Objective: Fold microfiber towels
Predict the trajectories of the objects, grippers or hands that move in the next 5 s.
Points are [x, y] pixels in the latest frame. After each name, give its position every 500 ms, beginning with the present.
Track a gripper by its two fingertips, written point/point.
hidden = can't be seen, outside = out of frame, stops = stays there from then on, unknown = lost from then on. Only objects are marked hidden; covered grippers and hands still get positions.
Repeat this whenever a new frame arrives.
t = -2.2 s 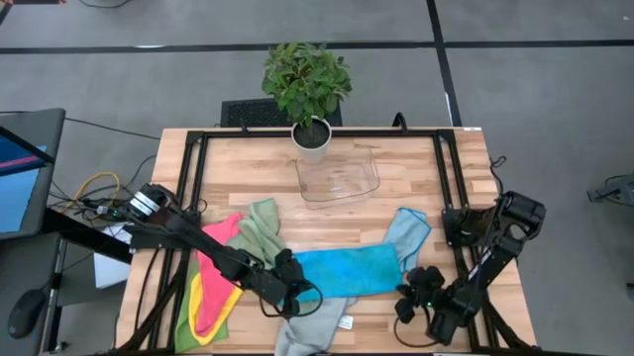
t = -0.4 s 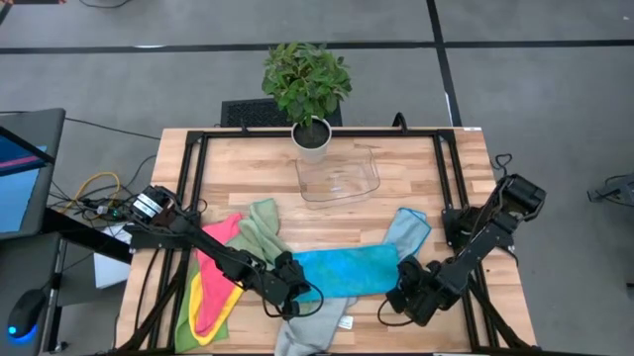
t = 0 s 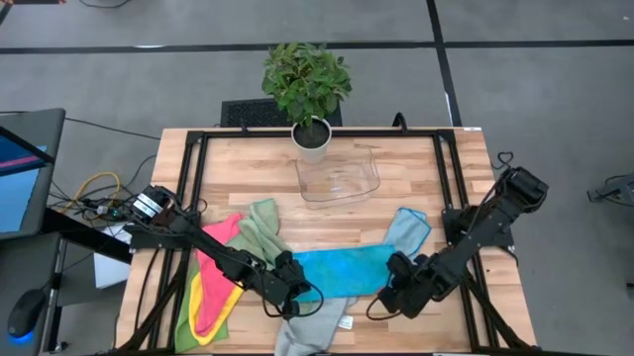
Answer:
turquoise microfiber towel: [338, 272] [331, 273] [324, 274] [320, 275] stops
robot's right gripper: [392, 284]/[392, 284] [360, 285]/[360, 284] [341, 293]/[342, 292] [334, 297]/[334, 296] [330, 297]/[332, 294] [338, 280]/[342, 270] [357, 271]/[366, 263] [355, 271]/[363, 264] [350, 271]/[351, 270] [356, 270]/[364, 264] [350, 267]/[359, 260]

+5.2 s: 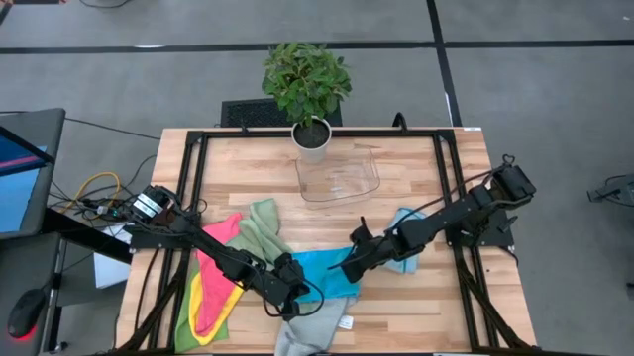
robot's left gripper: [310, 290]/[310, 292] [311, 291]/[311, 292] [331, 277]/[332, 279] [337, 281]/[337, 281] [331, 285]/[331, 285] stops
robot's right gripper: [345, 267]/[350, 264] [330, 257]/[332, 255] [351, 285]/[353, 282] [357, 291]/[359, 287] [359, 295]/[362, 292] [352, 293]/[354, 289] [358, 299]/[360, 295] [367, 305]/[373, 297] [357, 294]/[365, 284] [355, 291]/[362, 283] [368, 294]/[368, 294]

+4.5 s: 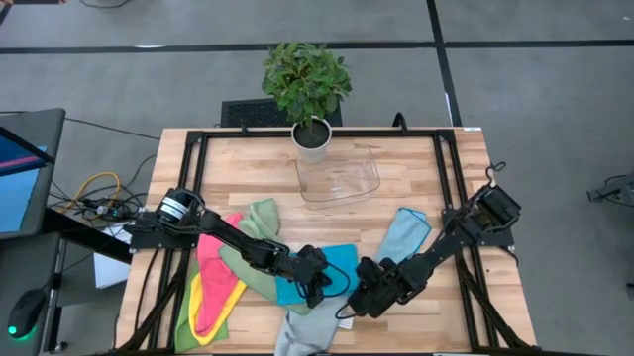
robot's left gripper: [332, 283]/[332, 283] [332, 283]/[332, 283] [332, 283]/[332, 283] [332, 283]/[332, 283] [332, 283]/[332, 283] [345, 274]/[345, 274] [339, 285]/[339, 285] [336, 289]/[336, 289] [335, 291]/[335, 291] [331, 285]/[331, 285] [303, 292]/[303, 292]
robot's right gripper: [355, 291]/[362, 283] [368, 294]/[368, 294] [357, 293]/[367, 284] [361, 286]/[368, 280] [371, 298]/[375, 293] [368, 285]/[372, 280] [364, 292]/[369, 287] [369, 292]/[373, 287] [350, 294]/[354, 288] [351, 297]/[354, 291] [335, 284]/[337, 279]

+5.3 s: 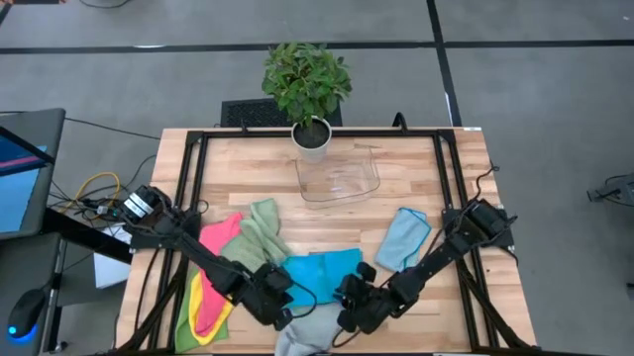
robot's left gripper: [294, 299]/[294, 299] [284, 292]/[285, 292] [278, 300]/[286, 302] [286, 298]/[294, 301] [285, 302]/[292, 304] [285, 303]/[293, 305] [290, 307]/[297, 308] [291, 312]/[298, 313] [288, 308]/[296, 307] [289, 302]/[295, 302] [294, 307]/[294, 307]

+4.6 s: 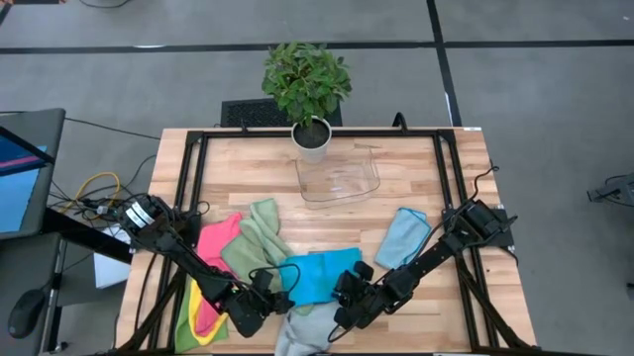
turquoise microfiber towel: [322, 278] [323, 278] [323, 278] [326, 276] [332, 274] [336, 273] [335, 272] [337, 272] [341, 273] stops
robot's left gripper: [291, 303]/[295, 303] [296, 308]/[296, 308] [297, 310]/[297, 310] [307, 299]/[307, 299] [319, 291]/[319, 291] [325, 287]/[325, 287] [326, 287]/[326, 287] [326, 284]/[326, 284] [334, 293]/[334, 293] [347, 288]/[347, 288] [355, 285]/[355, 285]
robot's right gripper: [332, 294]/[335, 289] [332, 295]/[334, 289] [331, 294]/[333, 288] [333, 296]/[335, 291] [343, 295]/[346, 289] [350, 294]/[353, 288] [345, 291]/[348, 286] [353, 296]/[356, 291] [361, 287]/[365, 282] [374, 295]/[378, 290] [374, 293]/[377, 288]

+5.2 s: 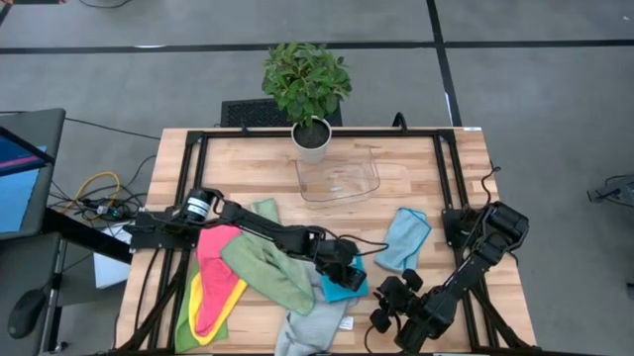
robot's left gripper: [358, 288]/[358, 288] [360, 288]/[360, 288] [362, 285]/[362, 285] [361, 288]/[362, 289] [360, 287]/[364, 290] [343, 250]/[346, 253] [338, 274]/[338, 274] [331, 271]/[331, 272] [327, 267]/[335, 272] [323, 266]/[336, 270] [323, 272]/[337, 274]
robot's right gripper: [374, 293]/[378, 288] [374, 292]/[378, 288] [374, 293]/[378, 288] [373, 294]/[377, 289] [371, 296]/[377, 289] [366, 281]/[372, 275] [354, 280]/[359, 274] [361, 287]/[365, 281] [375, 291]/[385, 281] [367, 283]/[378, 275] [363, 284]/[374, 276]

